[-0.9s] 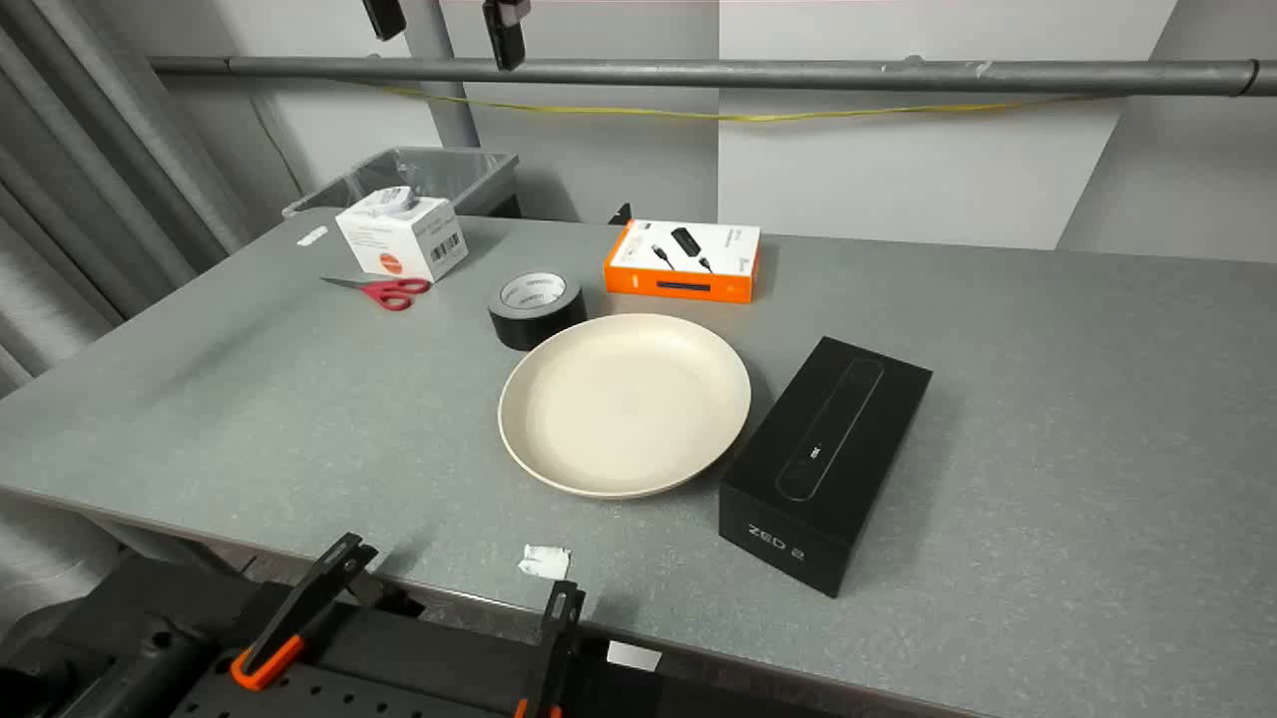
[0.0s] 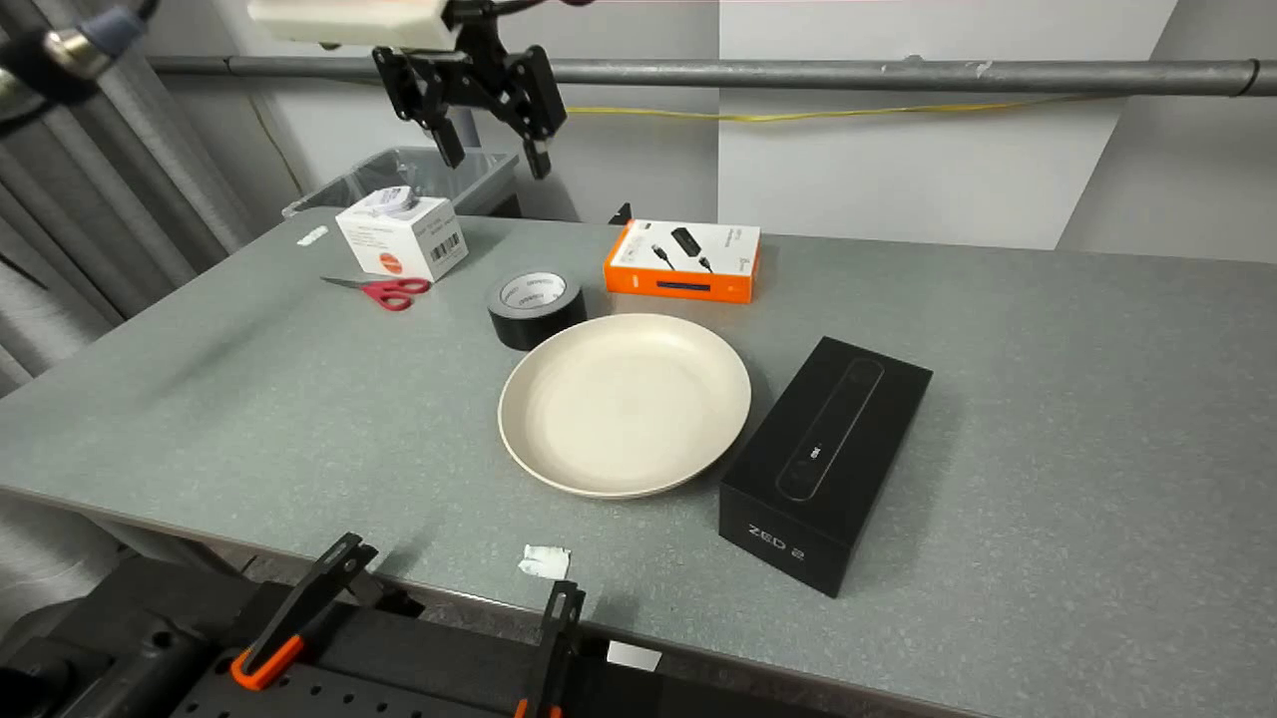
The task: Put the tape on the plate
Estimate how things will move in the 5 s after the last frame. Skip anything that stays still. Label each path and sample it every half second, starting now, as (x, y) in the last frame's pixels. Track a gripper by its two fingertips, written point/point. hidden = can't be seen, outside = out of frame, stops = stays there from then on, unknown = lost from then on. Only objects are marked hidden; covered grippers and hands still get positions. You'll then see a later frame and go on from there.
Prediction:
black tape roll: (537, 311) (537, 311) (537, 311) (537, 311) (537, 311) (540, 308) (541, 290) (561, 291) (595, 307) (605, 345) (603, 367)
robot gripper: (455, 164)/(541, 175) (478, 193)/(557, 205) (502, 222)/(574, 234) (520, 250)/(586, 260) (535, 278)/(595, 284) (556, 294)/(591, 295) (559, 275)/(582, 277) (582, 276)/(604, 281) (621, 294)/(647, 304) (633, 334)/(661, 348) (619, 347)/(667, 359)

